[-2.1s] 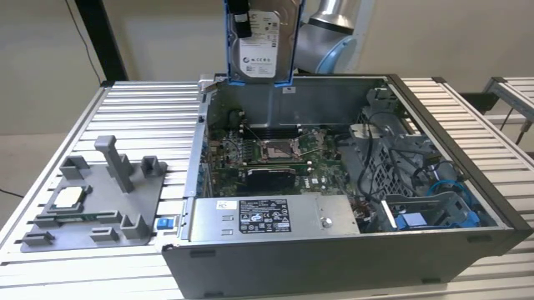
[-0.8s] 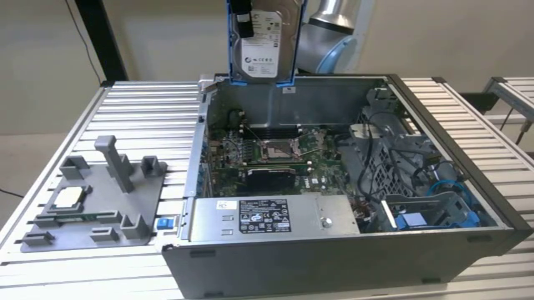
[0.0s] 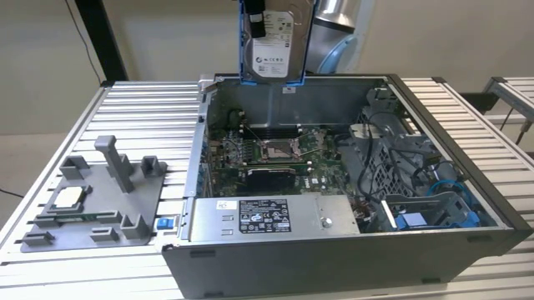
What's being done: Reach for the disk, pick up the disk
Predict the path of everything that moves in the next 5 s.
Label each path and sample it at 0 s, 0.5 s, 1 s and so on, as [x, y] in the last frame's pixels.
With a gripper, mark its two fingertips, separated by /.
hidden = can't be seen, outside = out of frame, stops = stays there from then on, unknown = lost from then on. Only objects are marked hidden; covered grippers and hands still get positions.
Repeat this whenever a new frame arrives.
hard disk in blue caddy: [276, 35] [288, 35] [298, 35] [306, 35] [310, 35] [312, 35] [314, 36] [316, 36] [318, 37] [320, 40] [322, 43]
gripper: [257, 34]/[257, 34] [269, 34]/[269, 34] [280, 34]/[280, 34] [288, 34]/[288, 34] [294, 34]/[294, 34] [297, 34]/[297, 34] [297, 34]/[297, 34] [297, 34]/[297, 34] [298, 35]/[298, 35] [299, 38]/[299, 38] [300, 41]/[300, 41]

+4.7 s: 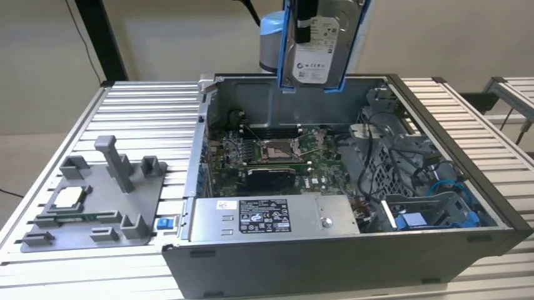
hard disk in blue caddy: [321, 41] [322, 44] [324, 47] [327, 51] [329, 54] [332, 59] [335, 65] [339, 72] [343, 79] [348, 87] [352, 94]
gripper: [299, 39]/[299, 39] [301, 42]/[301, 42] [302, 46]/[302, 46] [304, 49]/[304, 49] [306, 53]/[306, 53] [307, 57]/[307, 57] [310, 64]/[310, 64] [314, 71]/[314, 71] [317, 78]/[317, 78] [320, 85]/[320, 85] [324, 93]/[324, 93]

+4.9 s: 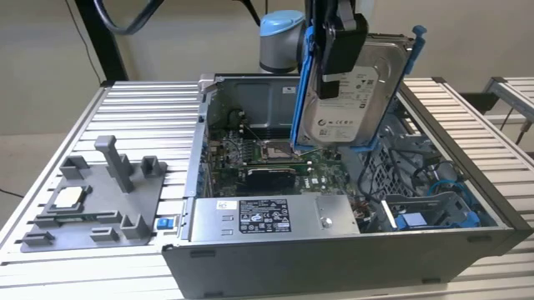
hard disk in blue caddy: [351, 92] [356, 98] [361, 103] [366, 108] [370, 113] [391, 117] [409, 120] [416, 122] [416, 122] [420, 125] [424, 127]
gripper: [323, 91]/[323, 91] [326, 99]/[326, 99] [329, 106]/[329, 106] [332, 109]/[332, 109] [344, 112]/[344, 112] [361, 115]/[361, 115] [379, 120]/[379, 120] [382, 120]/[382, 120] [384, 121]/[384, 121] [388, 124]/[388, 124] [393, 127]/[393, 127]

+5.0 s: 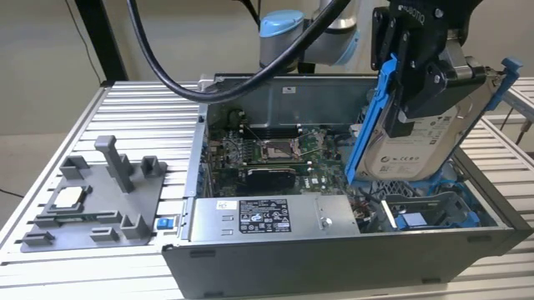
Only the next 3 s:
hard disk in blue caddy: [424, 127] [438, 130] [455, 131] [474, 131] [487, 132] [498, 135] [502, 141]
gripper: [393, 127]/[393, 127] [404, 129]/[404, 129] [422, 129]/[422, 129] [439, 128]/[439, 128] [455, 128]/[455, 128] [463, 132]/[463, 132] [467, 140]/[467, 140]

